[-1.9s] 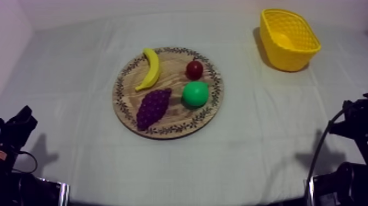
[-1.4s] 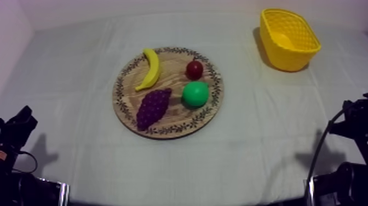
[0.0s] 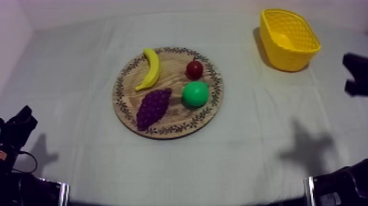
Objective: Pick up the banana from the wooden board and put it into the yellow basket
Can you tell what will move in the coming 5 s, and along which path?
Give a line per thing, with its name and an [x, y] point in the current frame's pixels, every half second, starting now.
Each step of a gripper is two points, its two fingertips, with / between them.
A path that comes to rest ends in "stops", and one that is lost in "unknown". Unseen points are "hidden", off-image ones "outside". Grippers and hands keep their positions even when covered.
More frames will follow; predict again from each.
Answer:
yellow banana: [151, 70] [151, 70] [151, 70] [151, 70] [151, 70] [151, 70] [151, 70] [151, 70] [153, 71] [187, 55] [241, 25]
robot's right gripper: [345, 59]/[346, 59] outside outside [152, 19]/[153, 19] [146, 43]/[163, 39] [139, 47]/[174, 39] [145, 53]/[175, 46] [140, 64]/[167, 56] [145, 69]/[163, 62] [151, 52]/[164, 48] outside

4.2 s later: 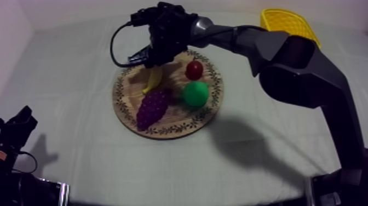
yellow banana: [154, 73] [208, 43] [263, 13] [297, 17] [306, 33] [298, 36] [289, 41] [283, 44] stops
robot's right gripper: [148, 66]/[161, 61] [160, 29]/[175, 25] outside [303, 14]/[316, 16] [302, 24]/[314, 26] [291, 26]/[305, 28] [299, 22]/[301, 22] [330, 36]/[330, 36] [341, 80]/[342, 80] [335, 111]/[336, 111] [342, 107]/[342, 107]

